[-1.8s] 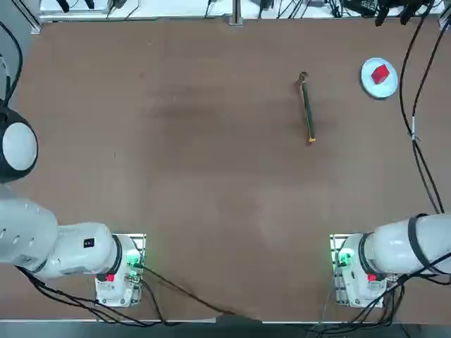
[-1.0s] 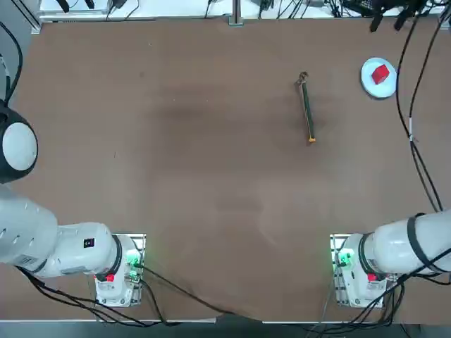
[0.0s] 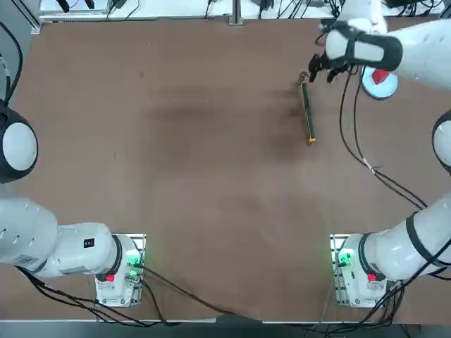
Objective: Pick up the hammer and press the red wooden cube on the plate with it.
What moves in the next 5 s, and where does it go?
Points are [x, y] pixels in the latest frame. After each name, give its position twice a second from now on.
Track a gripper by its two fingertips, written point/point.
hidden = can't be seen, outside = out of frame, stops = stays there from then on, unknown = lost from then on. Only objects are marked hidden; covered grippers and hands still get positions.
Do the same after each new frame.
green-handled hammer: [307, 107] [307, 107] [307, 107] [307, 107] [307, 107] [307, 106] [325, 93] [355, 82] [385, 80] [396, 83] [391, 92]
right gripper: [311, 82]/[329, 82] [307, 87]/[324, 88] [303, 93]/[318, 95] [301, 96]/[315, 98] [302, 96]/[311, 97] [303, 96]/[310, 97] [322, 84]/[328, 84] [351, 73]/[358, 74] [381, 71]/[387, 72] [391, 74]/[398, 76] [388, 82]/[394, 84]

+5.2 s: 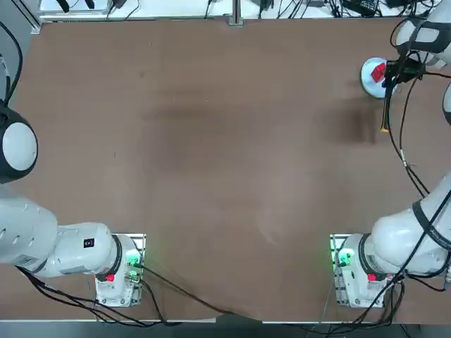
green-handled hammer: [387, 96] [395, 76] [395, 80] [388, 83] [389, 80] [390, 82] [392, 75] [378, 63] [329, 81] [306, 99] [303, 102]
right gripper: [384, 87]/[390, 88] [390, 68]/[397, 69] [390, 72]/[396, 73] [384, 76]/[390, 77] [385, 73]/[391, 74] [385, 76]/[392, 77] [387, 68]/[394, 69] [372, 56]/[379, 57] [323, 74]/[329, 74] [302, 91]/[308, 91] [299, 93]/[306, 93]

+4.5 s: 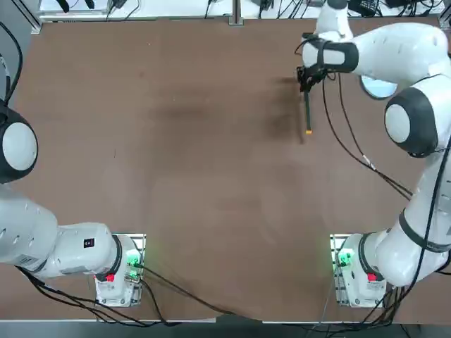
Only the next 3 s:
right gripper: [302, 91]/[308, 91] [299, 93]/[306, 93] [297, 96]/[304, 96] [297, 85]/[311, 85] [313, 64]/[332, 64] [342, 41]/[363, 41] [354, 34]/[376, 33]

